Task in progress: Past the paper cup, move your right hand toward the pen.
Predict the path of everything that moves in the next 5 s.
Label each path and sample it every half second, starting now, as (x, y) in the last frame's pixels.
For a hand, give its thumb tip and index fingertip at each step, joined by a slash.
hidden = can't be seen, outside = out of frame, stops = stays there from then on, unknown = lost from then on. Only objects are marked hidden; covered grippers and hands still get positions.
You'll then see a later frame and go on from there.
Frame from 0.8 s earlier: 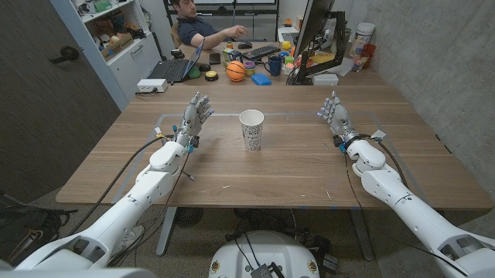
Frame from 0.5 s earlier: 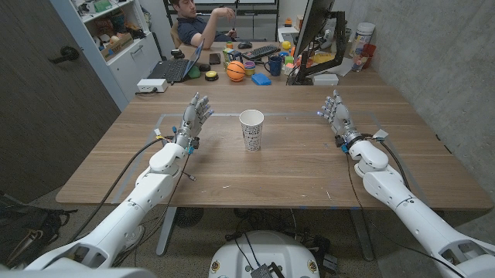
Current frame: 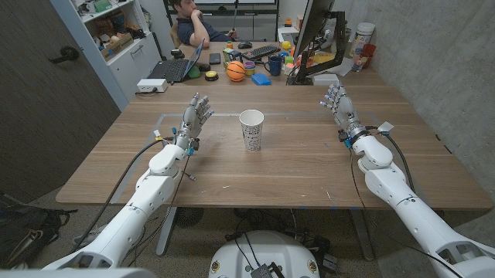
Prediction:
right robot hand: (340, 83)/(331, 86) (345, 69)/(339, 72) (357, 65)/(355, 62) (368, 60)/(370, 51) (372, 61)/(382, 48) (374, 65)/(392, 47) (369, 73)/(396, 50) (368, 84)/(395, 58) (372, 92)/(401, 66) (375, 102)/(404, 77) (378, 112)/(403, 91)

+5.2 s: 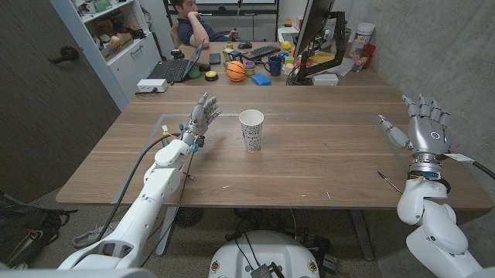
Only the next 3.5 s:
right robot hand: (379, 116)/(403, 97) (380, 124)/(402, 108) (380, 134)/(398, 118) (378, 145)/(394, 129) (378, 152)/(390, 137) (377, 157)/(387, 144) (377, 161)/(385, 148) (377, 163)/(384, 150)

